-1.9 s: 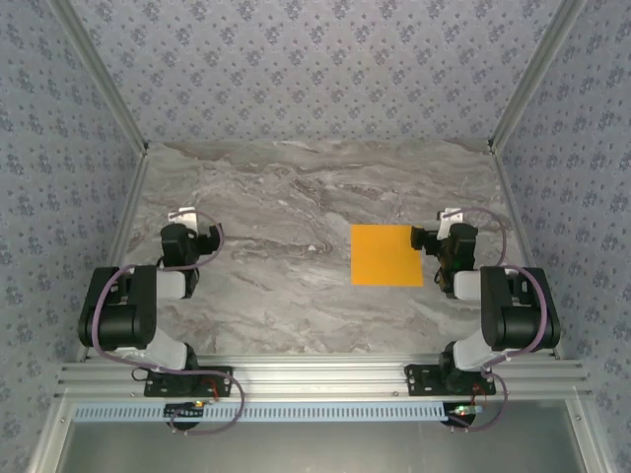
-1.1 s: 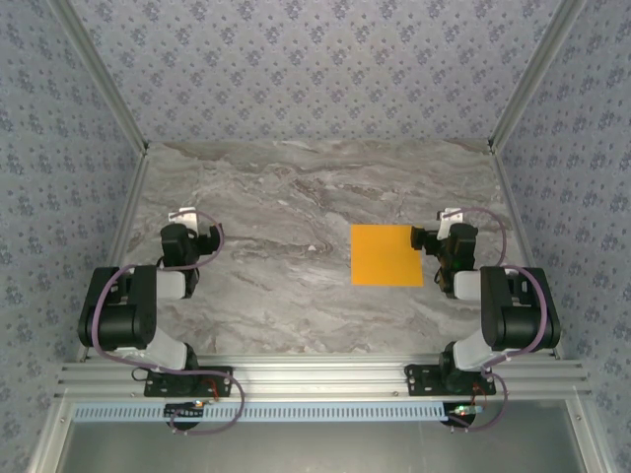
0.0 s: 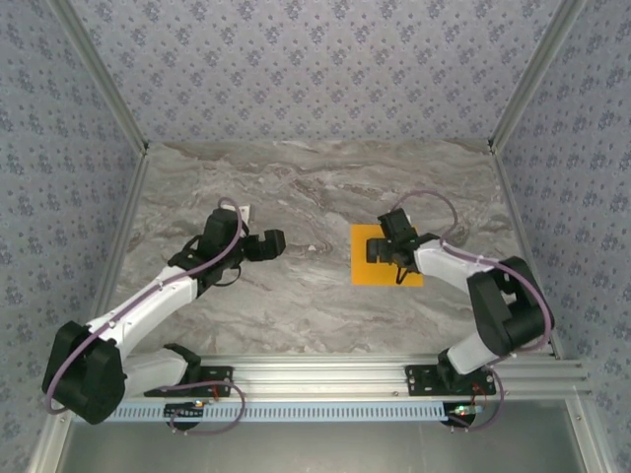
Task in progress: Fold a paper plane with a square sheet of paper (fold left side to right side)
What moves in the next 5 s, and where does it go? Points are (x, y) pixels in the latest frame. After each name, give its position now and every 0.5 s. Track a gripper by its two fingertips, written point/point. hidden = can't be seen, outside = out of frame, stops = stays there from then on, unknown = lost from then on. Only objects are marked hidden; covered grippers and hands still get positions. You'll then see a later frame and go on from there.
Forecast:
orange paper sheet: (386, 255) (381, 257) (339, 281) (337, 281) (337, 281) (337, 281) (337, 281) (330, 279) (327, 277) (338, 256) (358, 221)
robot's left gripper: (249, 240)/(280, 237) (248, 242)/(279, 238) (243, 243)/(274, 239) (266, 256)/(291, 247) (307, 293)/(331, 284) (306, 297)/(330, 287) (306, 297)/(330, 287) (306, 297)/(329, 287) (284, 266)/(303, 253) (256, 250)/(268, 237) (276, 221)/(282, 223)
robot's right gripper: (374, 251)/(408, 251) (360, 257)/(393, 259) (321, 282)/(355, 280) (328, 261)/(363, 262) (352, 262)/(385, 264) (347, 265)/(380, 266) (333, 273)/(366, 272) (331, 275)/(352, 275) (326, 280)/(335, 280) (332, 255)/(337, 256) (354, 220)/(356, 220)

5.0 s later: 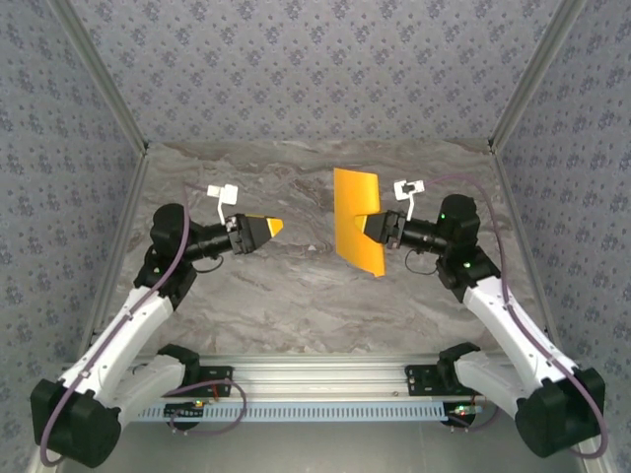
orange paper sheet: (358, 221) (342, 224) (340, 240) (332, 264) (309, 288) (311, 280) (320, 280) stops
robot's left gripper: (275, 221)/(281, 223) (314, 216)/(316, 230) (324, 228)/(324, 228) (307, 267)/(307, 267) (286, 292)/(286, 292) (289, 280)/(289, 280) (300, 274)/(311, 271) (310, 274)/(325, 271) (314, 275)/(323, 273) (314, 276)/(323, 274) (309, 275)/(322, 272)
robot's right gripper: (354, 221)/(356, 220) (346, 227)/(346, 224) (344, 230)/(346, 226) (363, 237)/(387, 234) (347, 275)/(347, 275) (333, 281)/(333, 281) (331, 282)/(331, 282) (335, 280)/(336, 280) (336, 256)/(346, 260) (328, 260)/(335, 264) (329, 260)/(329, 260)

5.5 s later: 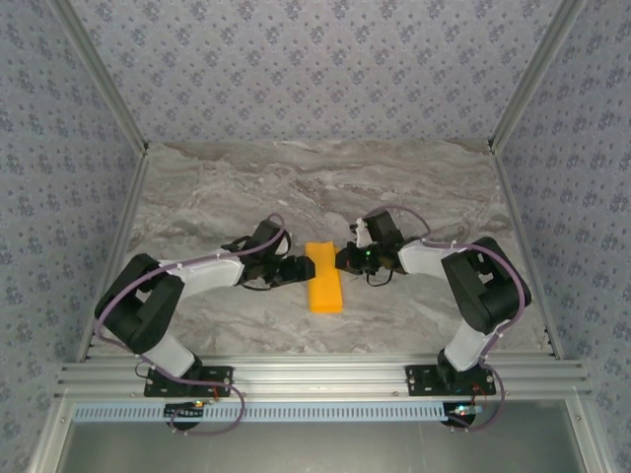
robot's left gripper: (294, 279)/(313, 274) (307, 276)/(321, 273) (307, 278)/(321, 275) (307, 278)/(325, 277) stops
robot's right gripper: (333, 266)/(333, 266) (333, 266)/(334, 267) (340, 261)/(352, 263) (357, 260)/(372, 263) (357, 263)/(373, 266) (355, 265)/(370, 269) (351, 269)/(364, 271) (350, 273)/(353, 273) (344, 278)/(344, 278) (338, 279)/(338, 279) (337, 280)/(337, 280)

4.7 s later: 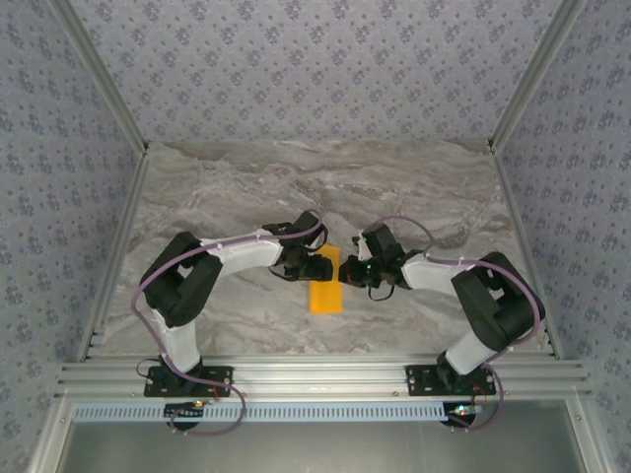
robot's left gripper: (307, 278)/(326, 278) (307, 278)/(326, 278) (306, 277)/(327, 277) (318, 260)/(329, 260) (326, 276)/(334, 275) (319, 281)/(325, 280) (314, 279)/(321, 278) (308, 276)/(316, 274) (315, 266)/(321, 264) (317, 270)/(323, 267) (319, 270)/(325, 268)
robot's right gripper: (338, 278)/(338, 278) (337, 281)/(337, 281) (337, 282)/(337, 282) (338, 282)/(338, 282) (337, 282)/(337, 282) (338, 282)/(338, 282) (337, 282)/(337, 282) (336, 282)/(336, 282) (336, 282)/(336, 282) (336, 282)/(336, 282) (339, 257)/(339, 257)

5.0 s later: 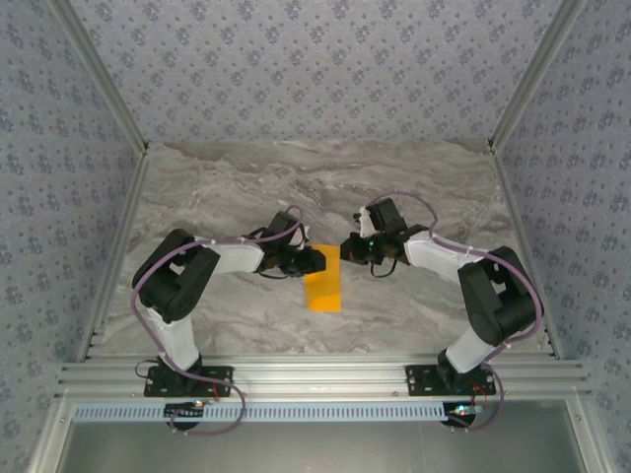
robot's left gripper: (319, 270)/(325, 268) (319, 270)/(326, 268) (320, 275)/(329, 273) (319, 284)/(328, 283) (324, 299)/(333, 300) (328, 307)/(337, 309) (329, 320)/(338, 321) (313, 292)/(323, 292) (322, 290)/(330, 289) (325, 294)/(334, 293) (325, 294)/(334, 293)
robot's right gripper: (339, 257)/(339, 257) (330, 256)/(330, 256) (330, 255)/(330, 255) (330, 255)/(330, 255) (329, 257)/(329, 257) (329, 257)/(329, 257) (329, 257)/(329, 257) (329, 257)/(329, 257) (328, 257)/(328, 257) (328, 257)/(328, 257) (334, 227)/(345, 228)

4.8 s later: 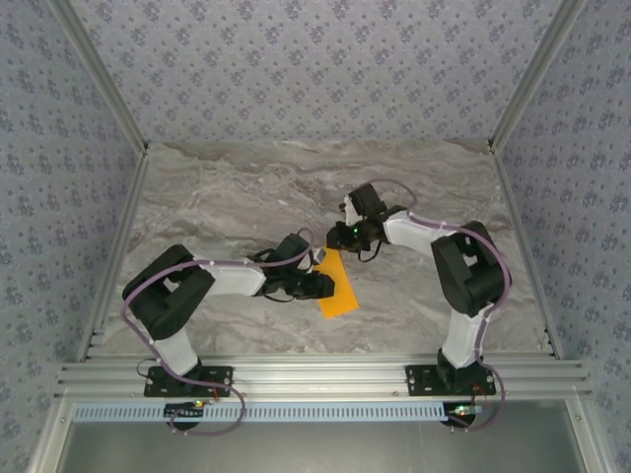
robot's left gripper: (325, 294)/(334, 293) (325, 294)/(334, 293) (325, 294)/(334, 293) (326, 293)/(335, 292) (330, 280)/(339, 279) (324, 279)/(333, 278) (318, 269)/(327, 268) (303, 248)/(311, 245) (282, 249)/(293, 245) (260, 268)/(274, 263) (255, 270)/(270, 265)
robot's right gripper: (328, 246)/(334, 247) (352, 241)/(358, 241) (345, 285)/(345, 285) (345, 299)/(345, 299) (348, 302)/(348, 302) (348, 302)/(348, 302) (349, 300)/(349, 300) (349, 301)/(349, 301) (345, 299)/(352, 299) (341, 301)/(374, 296) (326, 309)/(360, 304)

